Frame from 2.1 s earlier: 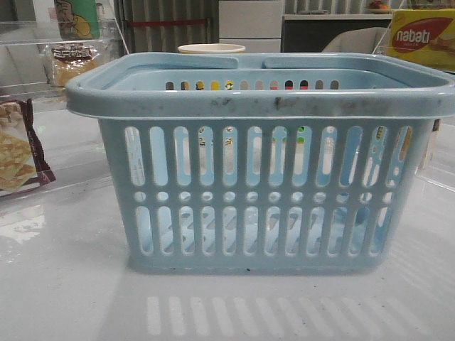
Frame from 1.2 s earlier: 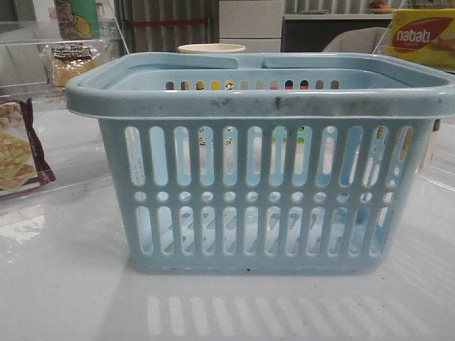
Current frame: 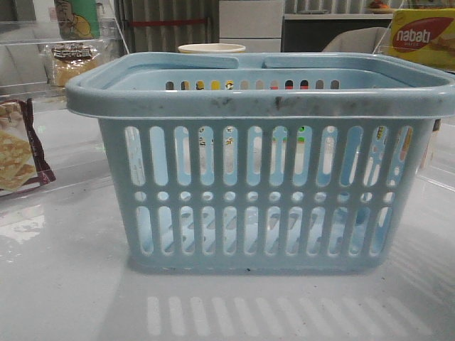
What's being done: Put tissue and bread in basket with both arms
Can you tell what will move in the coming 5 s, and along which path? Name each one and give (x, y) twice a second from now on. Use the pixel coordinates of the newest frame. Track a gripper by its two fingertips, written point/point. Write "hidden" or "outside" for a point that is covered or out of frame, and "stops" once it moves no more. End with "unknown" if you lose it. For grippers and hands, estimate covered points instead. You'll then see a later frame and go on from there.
robot's right gripper: outside outside outside outside outside outside outside (320, 102)/(356, 101) (414, 52)/outside outside outside

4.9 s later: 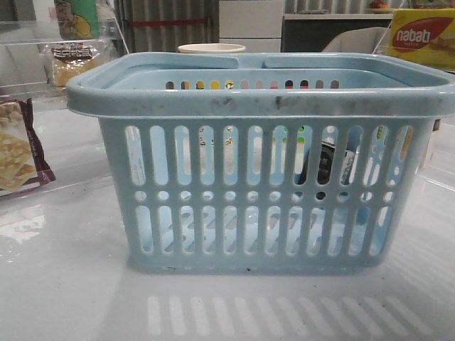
bread in clear wrapper: (74, 64) (74, 64) (74, 64) (73, 66) (63, 59) hidden (216, 54) (220, 184) stops
robot's left gripper: outside outside/(11, 15) (33, 47)/(75, 49) (59, 73)/(91, 73) (62, 55)/(74, 55) outside (224, 53)/(237, 54) outside outside outside outside

